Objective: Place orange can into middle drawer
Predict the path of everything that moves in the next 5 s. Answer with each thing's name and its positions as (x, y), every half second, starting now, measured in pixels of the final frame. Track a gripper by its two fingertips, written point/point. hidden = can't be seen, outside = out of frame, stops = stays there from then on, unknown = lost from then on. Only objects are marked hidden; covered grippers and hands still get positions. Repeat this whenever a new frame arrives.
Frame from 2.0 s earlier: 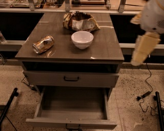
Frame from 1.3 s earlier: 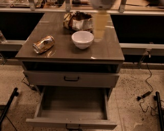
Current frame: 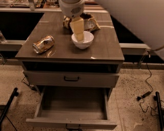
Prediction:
orange can: (43, 45) (43, 45) (43, 45) (43, 45) (43, 45) (43, 44) (45, 44) (49, 44) (54, 45) (60, 48) (69, 51)
robot gripper: (81, 42)/(75, 18) (70, 45)/(64, 24) (59, 47)/(54, 31) (51, 49)/(46, 36) (49, 48)/(44, 39) (47, 47)/(42, 41) (49, 47)/(44, 40) (53, 47)/(48, 41) (57, 46)/(53, 41) (64, 48)/(58, 43) (73, 51)/(67, 47)

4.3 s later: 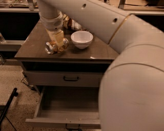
orange can: (57, 46) (66, 50) (75, 54) (74, 59) (75, 76) (78, 92) (85, 101) (77, 99) (61, 96) (51, 94) hidden
robot gripper: (60, 47)/(56, 42) (70, 50)/(64, 46) (79, 54)/(73, 49) (78, 58)/(73, 54) (80, 75)/(74, 70) (83, 91)/(78, 86) (89, 102)/(85, 95) (85, 100)/(82, 94) (80, 96)/(79, 92) (78, 95)/(77, 90) (79, 98)/(78, 88)

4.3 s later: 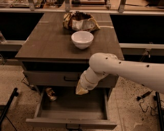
orange can: (51, 94) hidden hidden hidden (63, 84) stops
robot gripper: (77, 94)/(77, 91) (78, 97)/(77, 89) (79, 100)/(78, 87) (81, 103)/(79, 84) (82, 107)/(79, 80) (81, 107)/(78, 80) (82, 107)/(79, 80) (81, 105)/(78, 80) (79, 102)/(77, 83) (82, 100)/(80, 85) (95, 103)/(93, 82)

